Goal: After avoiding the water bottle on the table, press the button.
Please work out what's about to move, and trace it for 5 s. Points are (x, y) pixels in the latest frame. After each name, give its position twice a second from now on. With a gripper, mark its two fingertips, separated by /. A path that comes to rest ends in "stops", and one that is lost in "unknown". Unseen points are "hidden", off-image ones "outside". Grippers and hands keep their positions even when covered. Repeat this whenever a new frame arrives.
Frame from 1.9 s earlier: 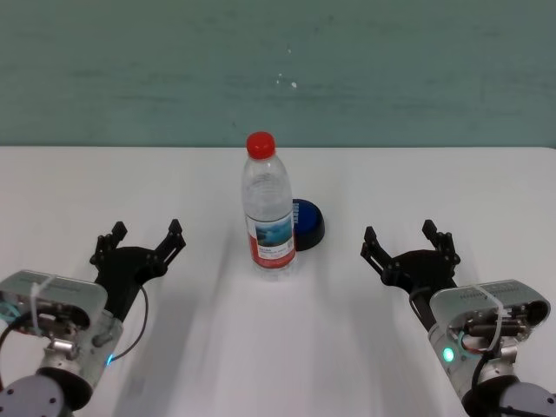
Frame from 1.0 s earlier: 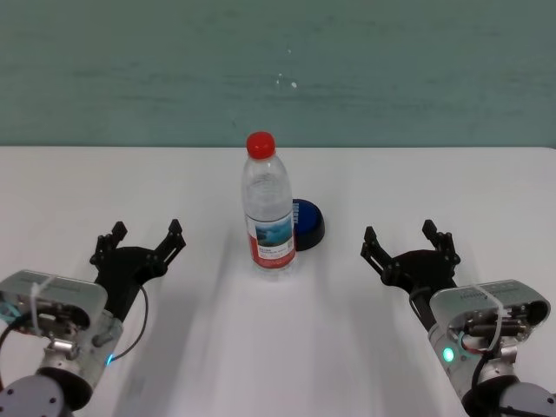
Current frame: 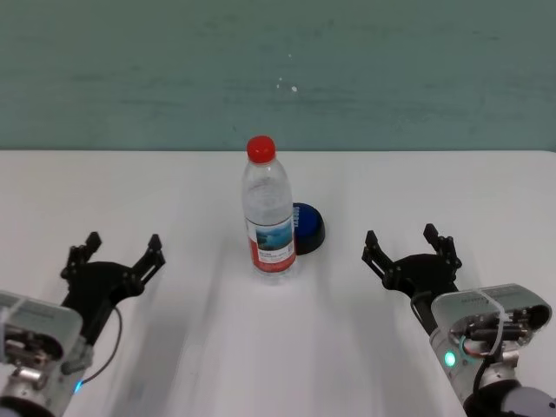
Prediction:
left gripper: (96, 235)/(155, 238) (126, 245)/(183, 258) (156, 254)/(212, 277) (181, 262)/(235, 293) (178, 247)/(232, 276) (182, 228)/(235, 254) (181, 229)/(234, 254) (176, 229)/(229, 255) (153, 225)/(208, 256) (132, 218)/(186, 250) (110, 210)/(164, 244)

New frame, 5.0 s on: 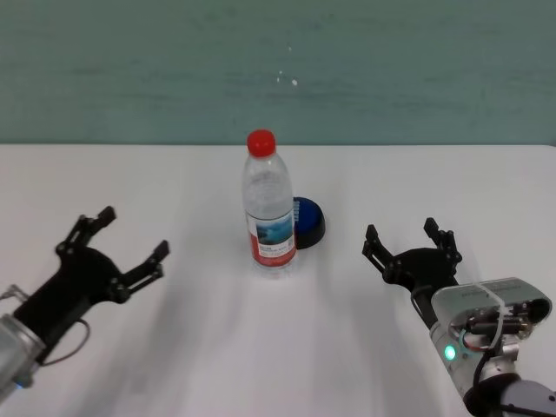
left gripper: (110, 210)/(164, 244) (117, 179)/(169, 212) (123, 149)/(174, 180) (136, 138)/(184, 168) (154, 141)/(199, 171) (171, 144)/(214, 173) (174, 156)/(215, 184) (178, 164)/(218, 192) (188, 163)/(227, 191) (199, 158)/(238, 187) (199, 155)/(238, 184)

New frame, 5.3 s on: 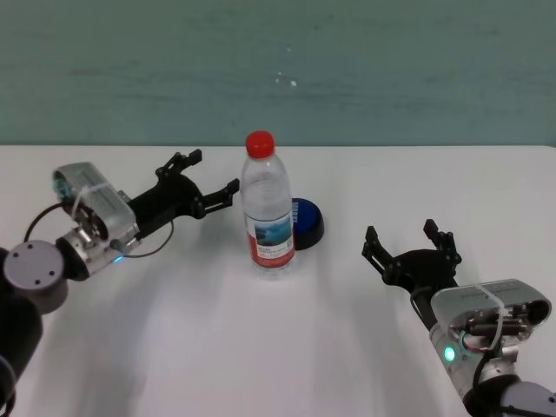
left gripper: (197, 154)/(235, 183) (167, 172)/(209, 201) (134, 196)/(182, 226) (134, 209)/(188, 237) (148, 221)/(205, 247) (165, 237)/(223, 262) (171, 255)/(227, 278) (163, 257)/(220, 279) stops

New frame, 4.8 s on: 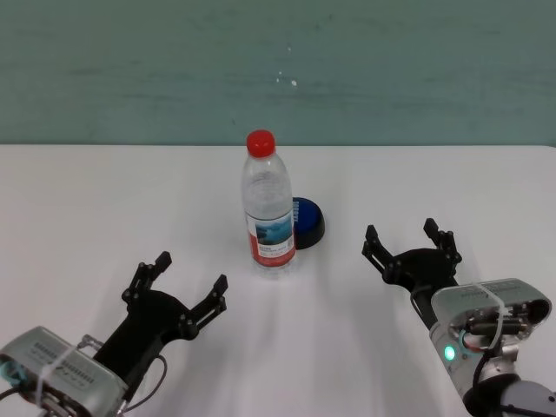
right gripper: (371, 228)/(429, 222) (369, 212)/(427, 201) (360, 221)/(417, 201) (360, 240)/(414, 213) (369, 260)/(421, 230) (378, 271)/(429, 241) (393, 270)/(446, 243) (405, 271)/(461, 244) (404, 273)/(457, 246) (397, 251)/(451, 224) (382, 227)/(433, 201)

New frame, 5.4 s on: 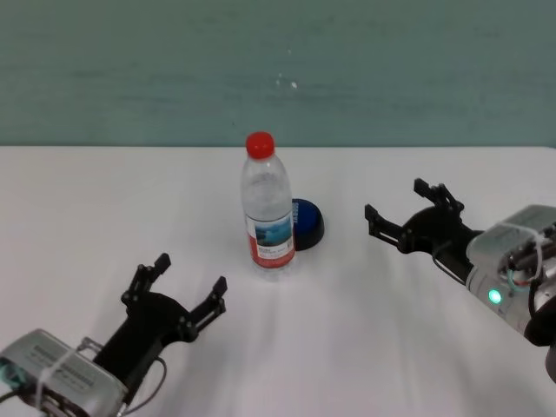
right gripper: (369, 208)/(419, 183) (353, 207)/(398, 179) (337, 208)/(381, 179) (331, 217)/(374, 189) (325, 226)/(368, 199) (322, 214)/(365, 188) (319, 202)/(361, 176) (313, 201)/(355, 175) (307, 200)/(348, 174) (303, 201)/(344, 175) (303, 204)/(344, 179)

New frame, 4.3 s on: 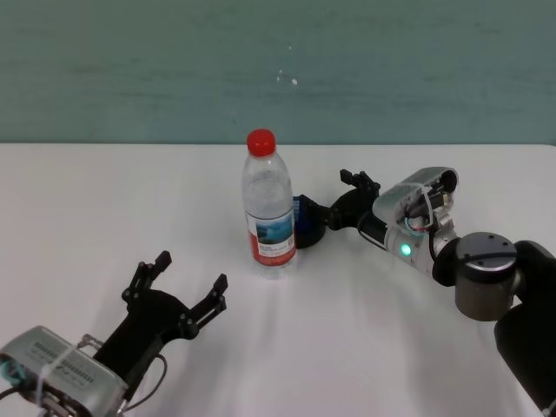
right gripper: (303, 199)/(344, 174) (303, 203)/(344, 178) (302, 207)/(344, 182) (309, 190)/(351, 165) (328, 180)/(370, 157) (373, 178)/(419, 157) (397, 190)/(445, 168) (380, 221)/(429, 193) (364, 252)/(412, 219) (351, 275)/(397, 238) (341, 287)/(386, 247)

